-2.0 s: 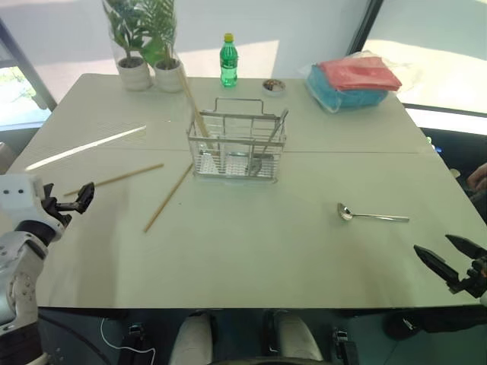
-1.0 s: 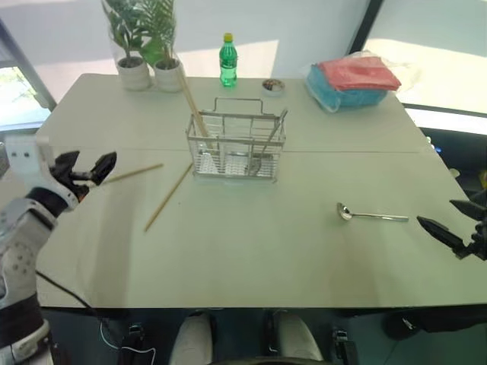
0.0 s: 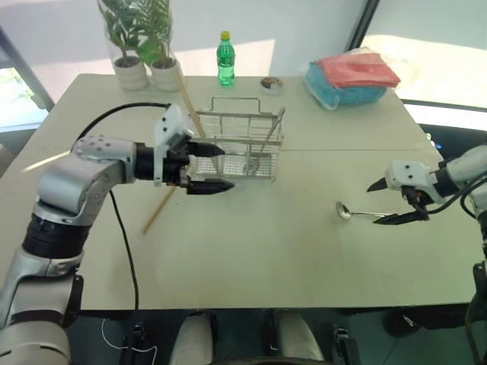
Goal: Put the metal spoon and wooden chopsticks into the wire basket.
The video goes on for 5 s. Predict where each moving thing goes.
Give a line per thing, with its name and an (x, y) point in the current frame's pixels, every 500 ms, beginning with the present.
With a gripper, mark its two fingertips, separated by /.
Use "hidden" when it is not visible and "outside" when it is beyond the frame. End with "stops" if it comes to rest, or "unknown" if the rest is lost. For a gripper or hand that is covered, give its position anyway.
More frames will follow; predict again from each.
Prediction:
metal spoon: (369, 215) (369, 215) (362, 211) (342, 185) (297, 126) (250, 71) (257, 136) (256, 137) (261, 138) stops
left gripper: (234, 185)/(225, 153) (239, 192)/(232, 157) (240, 202)/(235, 167) (236, 188)/(229, 154) (226, 166)/(215, 132) (218, 152)/(203, 119) (213, 146)/(196, 113) (186, 151)/(169, 122) (164, 188)/(145, 165) (149, 183)/(129, 164) (135, 182)/(116, 161)
right gripper: (373, 222)/(367, 191) (356, 220)/(355, 190) (352, 214)/(352, 203) (335, 185)/(336, 181) (292, 127)/(293, 124) (245, 74)/(247, 70) (244, 112)/(262, 92) (277, 142)/(282, 101) (274, 201)/(281, 169) (273, 216)/(281, 186) (282, 213)/(291, 185)

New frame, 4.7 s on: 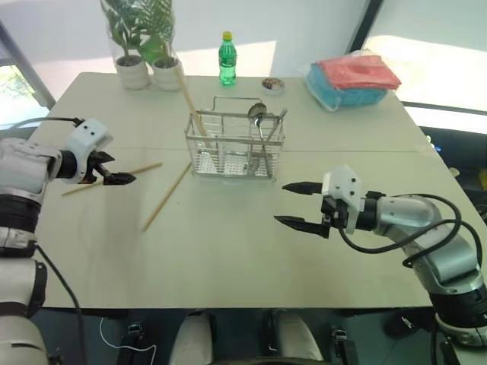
left gripper: (136, 178)/(116, 159) (134, 184)/(116, 163) (136, 185)/(118, 164) (140, 184)/(122, 165) (141, 183)/(127, 168) stops
right gripper: (274, 217)/(282, 187) (288, 211)/(298, 184) (294, 208)/(307, 182) (300, 199)/(315, 174) (309, 183)/(328, 159) (312, 180)/(331, 157) (312, 182)/(331, 159) (315, 181)/(334, 160) (317, 181)/(337, 160) stops

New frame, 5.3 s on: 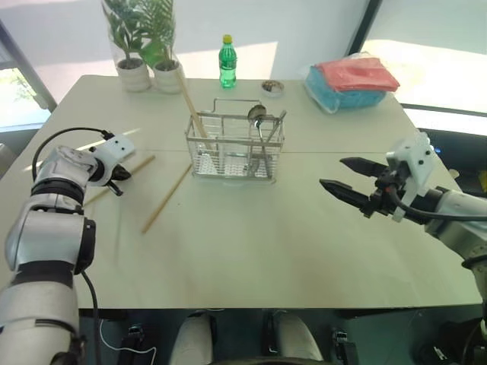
metal spoon: (262, 138) (262, 138) (262, 138) (262, 138) (262, 138) (262, 138) (262, 138) (262, 138) (262, 138) (262, 138) (276, 140)
wooden chopstick: (113, 184) (115, 150) (126, 50) (162, 47) (196, 78) (212, 105) (214, 113) (215, 113) (215, 113) (215, 113) (236, 128)
wire basket: (237, 146) (237, 146) (237, 146) (237, 146) (237, 146) (237, 146) (237, 146) (237, 146) (237, 146) (237, 146) (250, 149)
left gripper: (131, 175)/(128, 172) (123, 138)/(121, 136) (120, 23)/(116, 23) (157, 26)/(153, 25) (197, 69)/(192, 68) (212, 76)/(193, 71) (185, 83)/(153, 72) (166, 145)/(141, 128) (190, 182)/(172, 163) (193, 186)/(178, 166) (182, 179)/(177, 175)
right gripper: (319, 179)/(339, 160) (318, 176)/(339, 155) (308, 180)/(325, 154) (302, 182)/(319, 156) (299, 183)/(317, 158) (298, 179)/(316, 154) (294, 182)/(312, 157) (287, 191)/(303, 164) (279, 191)/(294, 165) (285, 186)/(302, 160) (288, 181)/(305, 157)

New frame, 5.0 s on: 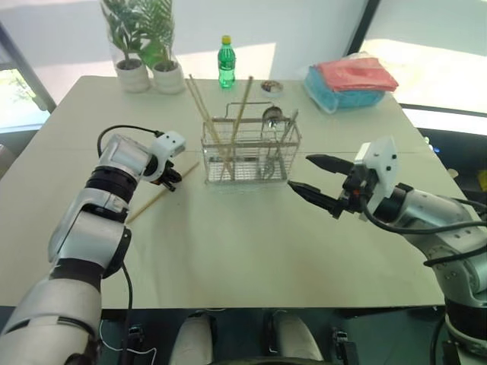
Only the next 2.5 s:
wooden chopstick: (162, 193) (148, 190) (134, 151) (172, 56) (219, 78) (227, 116)
left gripper: (182, 179)/(177, 175) (164, 174)/(161, 171) (141, 129)/(137, 126) (166, 12)/(160, 10) (227, 36)/(214, 33) (244, 74)/(219, 68)
right gripper: (288, 181)/(305, 157) (288, 182)/(305, 157) (292, 188)/(308, 161) (297, 186)/(312, 159) (300, 180)/(318, 154) (304, 176)/(323, 151)

